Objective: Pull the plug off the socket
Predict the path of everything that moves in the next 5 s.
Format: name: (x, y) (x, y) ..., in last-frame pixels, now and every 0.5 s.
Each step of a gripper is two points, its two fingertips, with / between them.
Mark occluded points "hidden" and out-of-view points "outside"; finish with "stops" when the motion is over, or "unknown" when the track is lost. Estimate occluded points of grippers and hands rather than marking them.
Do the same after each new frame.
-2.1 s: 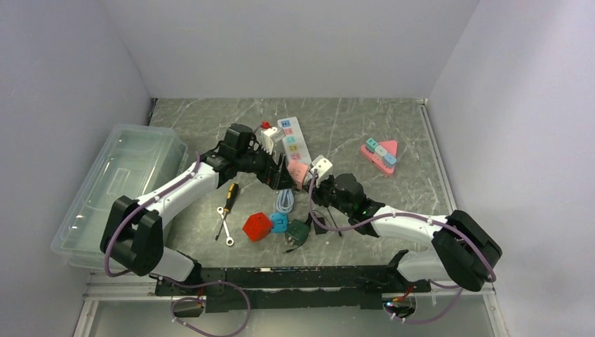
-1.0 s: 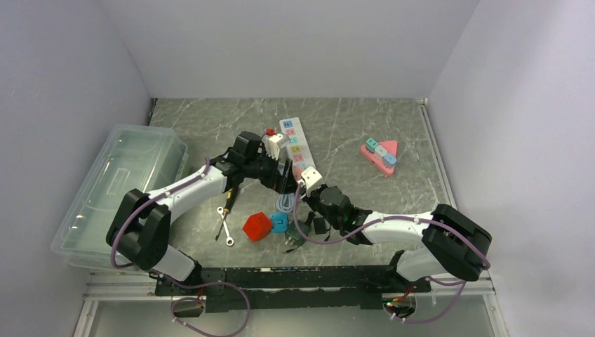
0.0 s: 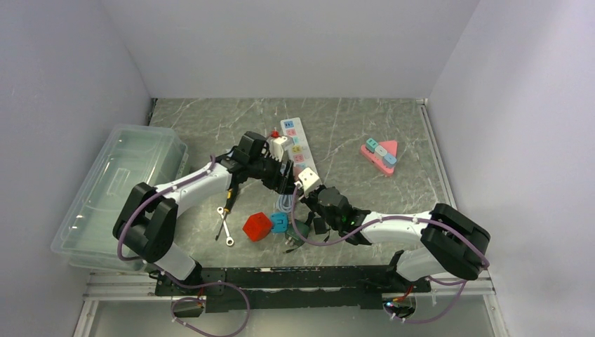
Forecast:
pink cube socket: (297, 178) (297, 177) (297, 176) (294, 175) (293, 173) (292, 172) (288, 171) (285, 170) (284, 170) (286, 170) (281, 172)
light blue coiled cable: (285, 200) (285, 200) (285, 199) (280, 199) (280, 198) (280, 196) (276, 196) (273, 196) (271, 197) (272, 196) (267, 199)
robot's left gripper: (287, 185)/(299, 192) (286, 184)/(298, 192) (285, 183)/(298, 191) (280, 183)/(292, 190) (282, 177)/(293, 185) (274, 180)/(285, 184) (274, 179)/(286, 185) (274, 177)/(285, 183) (271, 180)/(283, 184) (274, 177)/(286, 184) (273, 182)/(285, 186)
robot's right gripper: (302, 188)/(307, 184) (302, 188)/(307, 184) (301, 190)/(306, 185) (297, 188)/(302, 184) (299, 183)/(303, 179) (290, 186)/(294, 182) (292, 184)/(296, 180) (290, 186)/(294, 182) stops

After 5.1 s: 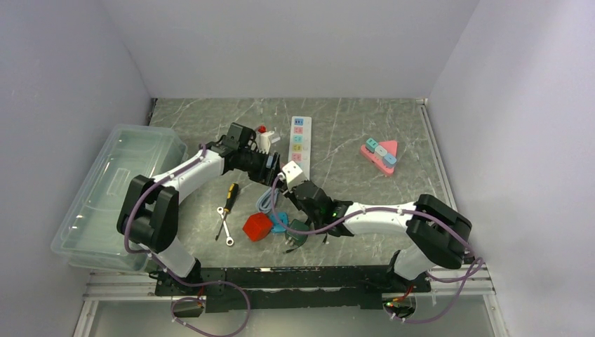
robot's left gripper: (273, 182)/(285, 186) (276, 176)/(287, 182) (272, 180)/(284, 183) (274, 176)/(286, 179) (275, 172)/(286, 176) (269, 172)/(279, 172) (270, 173)/(279, 172) (266, 172)/(277, 172) (267, 174)/(279, 178) stops
robot's right gripper: (291, 189)/(295, 185) (294, 183)/(298, 180) (289, 188)/(294, 185) (293, 181)/(297, 179) (294, 181)/(297, 178) (292, 182)/(302, 173) (286, 184)/(296, 174) (286, 180)/(287, 178) (289, 190)/(291, 187) stops

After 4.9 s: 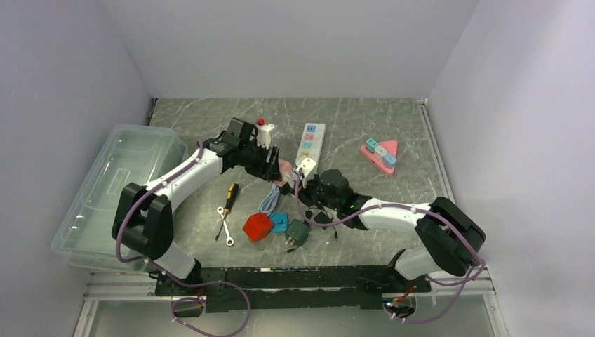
pink cube socket: (284, 170) (267, 166) (274, 168) (269, 166) (266, 165) (265, 165) (266, 163) (269, 161) stops
white power strip: (308, 155) (304, 150) (306, 153) (305, 151) (305, 150) (305, 151) (309, 156) (313, 162) (313, 168) stops
white plug: (291, 178) (275, 171) (283, 174) (278, 172) (275, 170) (278, 171) (290, 174) (294, 186) (287, 206) (281, 223) (281, 223)
black plug: (284, 188) (272, 183) (276, 184) (272, 183) (270, 182) (268, 181) (270, 179) (274, 177) stops
light blue coiled cable: (270, 199) (259, 197) (261, 197) (259, 197) (258, 197) (254, 196) (263, 194) (274, 194) (277, 196) (278, 198) (277, 201)
robot's left gripper: (267, 173)/(280, 177) (257, 169)/(268, 171) (259, 169)/(272, 173) (260, 169)/(272, 173) (255, 168)/(267, 170) (249, 166)/(262, 169) (250, 165)/(263, 168) (254, 161)/(264, 164) (256, 160)/(266, 163) (261, 162)/(269, 163) (262, 166)/(271, 165)
robot's right gripper: (291, 190)/(293, 187) (276, 183)/(278, 181) (284, 184)/(286, 182) (283, 185)/(285, 182) (275, 182)/(277, 180) (281, 183)/(284, 181) (290, 182)/(292, 180) (297, 208)/(300, 206) (290, 207)/(310, 191) (282, 180)/(297, 166) (276, 186)/(287, 175)

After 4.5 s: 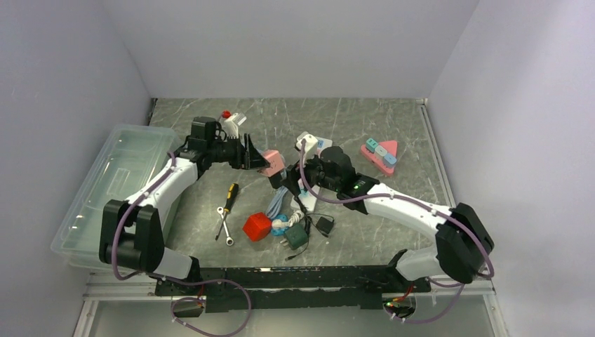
robot's left gripper: (261, 163)/(269, 164) (262, 166)/(271, 165) (261, 166)/(270, 165) (261, 166)/(270, 164) (262, 166)/(272, 165) (264, 171)/(274, 170) (266, 169)/(275, 168) (265, 173)/(275, 173) stops
robot's right gripper: (281, 181)/(295, 167) (275, 186)/(286, 175) (271, 188)/(282, 178) (271, 184)/(280, 178) (273, 184)/(281, 179) (279, 188)/(285, 182) (278, 187)/(286, 181) (279, 191)/(286, 185) stops

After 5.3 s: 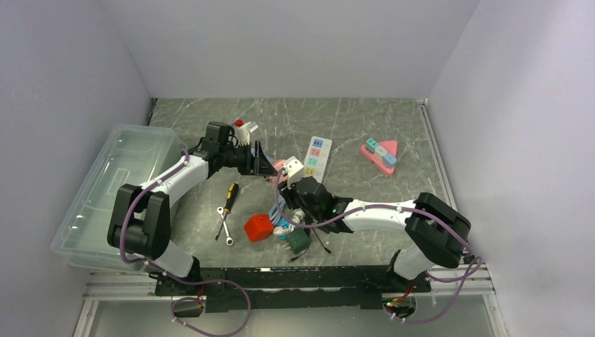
robot's right gripper: (281, 191)/(288, 185) (280, 192)/(287, 186) (282, 195)/(290, 188) (276, 196)/(284, 189) (277, 194)/(285, 187) (280, 190)/(288, 184) (284, 189)/(292, 183) (283, 189)/(291, 183) (283, 189)/(289, 183) (277, 192)/(285, 185) (273, 182)/(273, 181)

